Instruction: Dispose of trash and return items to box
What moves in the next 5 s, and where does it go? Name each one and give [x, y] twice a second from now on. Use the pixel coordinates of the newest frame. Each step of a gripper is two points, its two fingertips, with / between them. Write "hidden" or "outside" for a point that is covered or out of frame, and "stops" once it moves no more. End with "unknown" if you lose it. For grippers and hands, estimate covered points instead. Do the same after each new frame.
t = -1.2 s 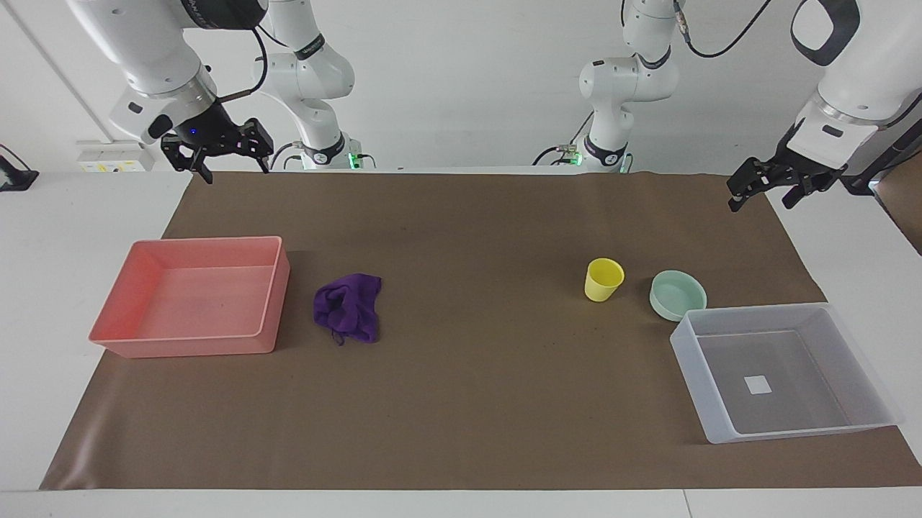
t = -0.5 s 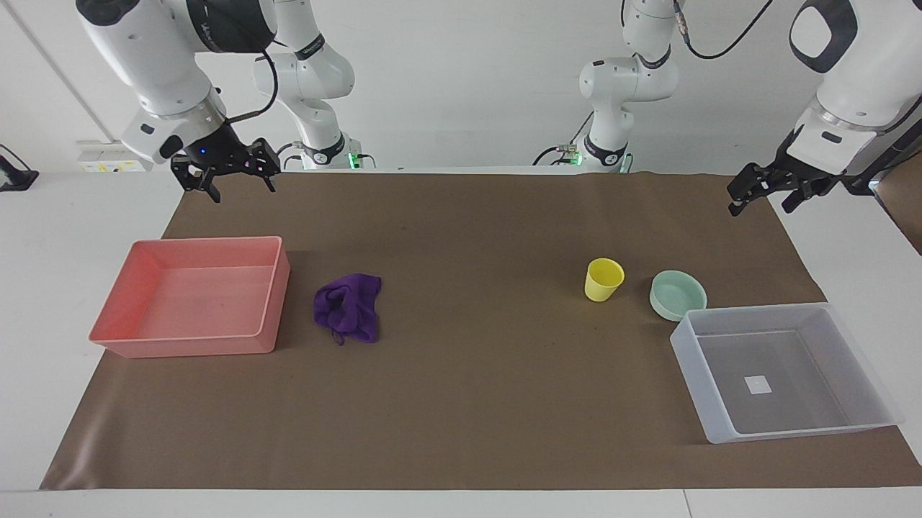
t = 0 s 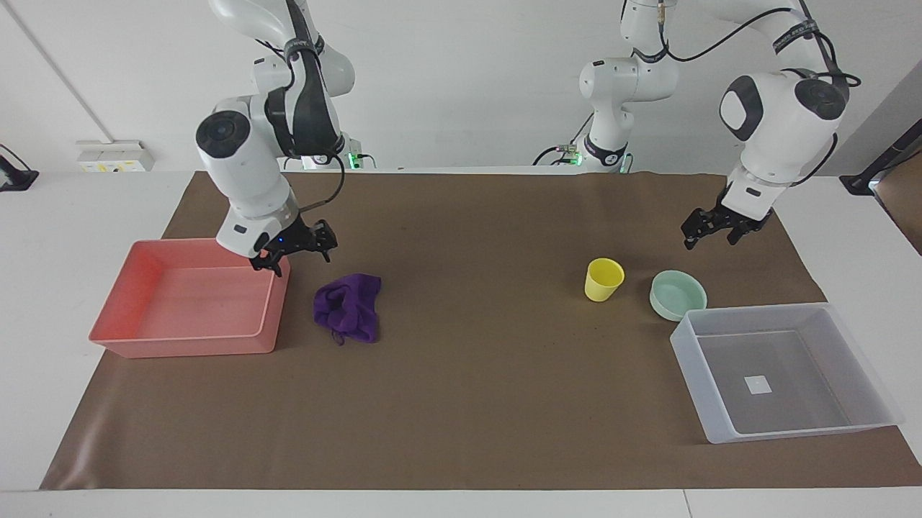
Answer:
purple cloth: [349, 308] [349, 308] [349, 309] [339, 299] [327, 285] [263, 228] [208, 245] [217, 277] [226, 291] stops
mint green bowl: [677, 295] [677, 295] [677, 295] [676, 284] [674, 271] [747, 276] [766, 360] [755, 377] stops
robot's left gripper: [692, 247]/[732, 242] [672, 273]/[707, 267] [671, 284]/[699, 277] [685, 285]/[687, 284] [699, 264]/[700, 263] [768, 266]/[769, 265] [783, 355]/[784, 355] [772, 347]/[793, 334] [649, 253]/[683, 242] [608, 267]/[639, 257] [612, 272]/[624, 267]
robot's right gripper: [280, 273]/[324, 261] [309, 310]/[348, 297] [333, 319]/[355, 312] [336, 310]/[340, 309] [317, 276]/[321, 274] [247, 218]/[252, 217] [184, 235]/[189, 234] [209, 274]/[213, 274] [202, 283]/[226, 279] [198, 271]/[242, 264] [212, 244]/[260, 239]

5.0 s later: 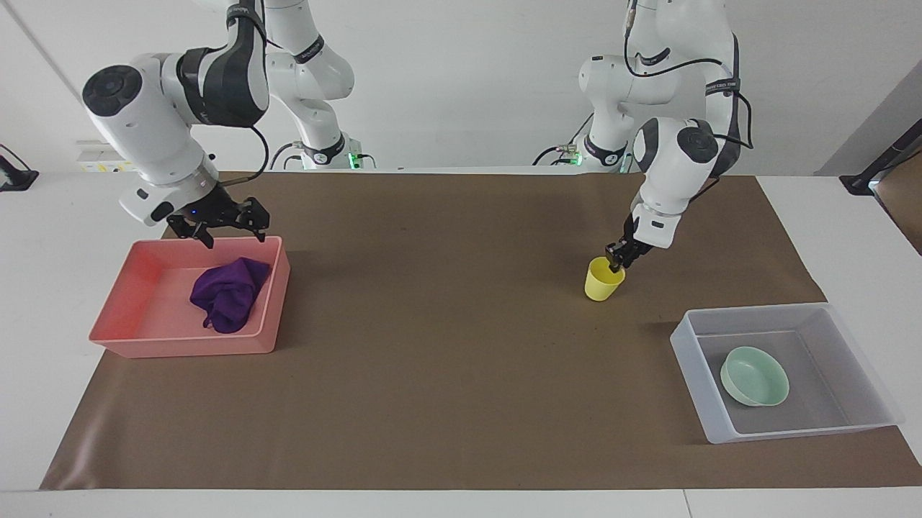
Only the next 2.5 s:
yellow cup: [604, 279] [631, 282] [744, 305] [764, 365] stops
robot's left gripper: [612, 272]/[624, 267] [625, 273]/[626, 272] [787, 291]/[788, 290] [772, 354]/[772, 353] [773, 355]/[786, 346] [754, 277]/[792, 263]
robot's right gripper: [212, 243]/[260, 238] [197, 201]/[248, 196] [193, 191]/[245, 187] [191, 188]/[243, 184] [197, 178]/[250, 172] [206, 179]/[259, 172]

